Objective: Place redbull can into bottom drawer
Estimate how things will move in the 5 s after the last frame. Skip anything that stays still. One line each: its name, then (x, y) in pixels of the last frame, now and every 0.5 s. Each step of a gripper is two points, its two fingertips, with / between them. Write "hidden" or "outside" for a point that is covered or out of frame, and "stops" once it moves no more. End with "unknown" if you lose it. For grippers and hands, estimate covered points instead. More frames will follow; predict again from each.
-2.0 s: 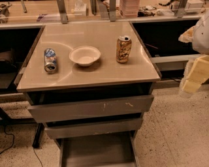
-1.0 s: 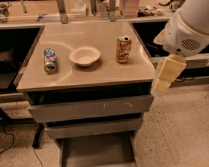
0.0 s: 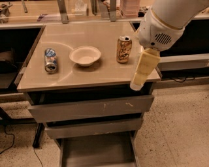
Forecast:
robot gripper with yellow fingers: (135, 88)/(135, 36) (120, 82)/(123, 33) (105, 75)/(110, 30) (91, 75)/(96, 33) (81, 72)/(82, 33) (77, 71)/(78, 32) (73, 67)/(74, 29) (66, 61)/(67, 24) (61, 61)/(63, 25) (53, 63)/(58, 27) (46, 64)/(55, 29)

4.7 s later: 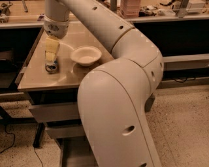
robot gripper with yellow fingers: (50, 64)/(56, 28) (45, 65)/(55, 30) (43, 66)/(56, 33) (44, 68)/(58, 36) (44, 70)/(60, 39) (41, 67)/(60, 41) (38, 67)/(59, 44) (39, 67)/(62, 47) (40, 68)/(64, 49) (42, 69)/(64, 51) (46, 68)/(62, 53)

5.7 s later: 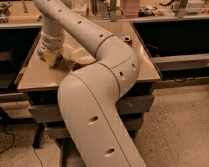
blue and silver Red Bull can: (50, 56) (48, 58) (46, 58) (46, 61) (46, 65) (43, 68) (46, 75) (51, 85) (53, 88) (53, 101) (59, 122)
robot gripper with yellow fingers: (51, 67)/(59, 56) (52, 68)/(58, 58) (52, 68)/(57, 58) (52, 70)/(58, 61) (52, 76)/(58, 65) (49, 79)/(56, 68) (51, 88)/(58, 77) (55, 99)/(63, 87) (56, 103)/(64, 91) (55, 117)/(63, 105) (56, 141)/(65, 129)

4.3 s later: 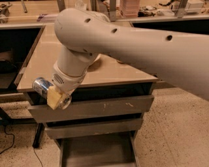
blue and silver Red Bull can: (52, 93) (57, 115) (65, 131) (75, 143) (84, 155) (94, 156) (104, 157) (109, 153) (109, 152) (111, 152) (114, 153)
robot gripper with yellow fingers: (55, 110)/(63, 97) (55, 133)/(65, 121) (62, 147)/(71, 137) (71, 157)/(79, 148) (80, 166)/(88, 160) (89, 166)/(96, 162) (99, 166)/(105, 163) (104, 162)/(108, 159) (104, 160)/(108, 158) (105, 160)/(109, 158) (109, 160)/(112, 159)

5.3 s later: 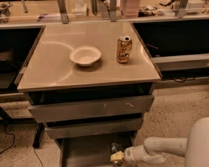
blue and silver Red Bull can: (116, 155) (114, 155) (113, 154) (112, 154) (110, 155) (109, 157) (108, 156) (108, 156) (107, 156) (107, 157) (106, 158)
robot gripper with yellow fingers: (111, 160)/(114, 160) (109, 160)/(112, 160) (107, 158)/(111, 161) (107, 157)/(110, 161) (105, 158)/(109, 162) (103, 159)/(108, 163) (103, 158)/(107, 163) (102, 158)/(106, 163) (102, 158)/(106, 163) (100, 155)/(109, 164) (99, 152)/(113, 166)

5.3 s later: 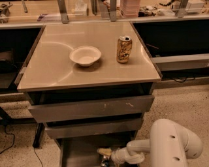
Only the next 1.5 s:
robot gripper with yellow fingers: (98, 151)/(115, 166) (100, 148)/(119, 166) (106, 146)/(123, 166) (111, 146)/(126, 166)

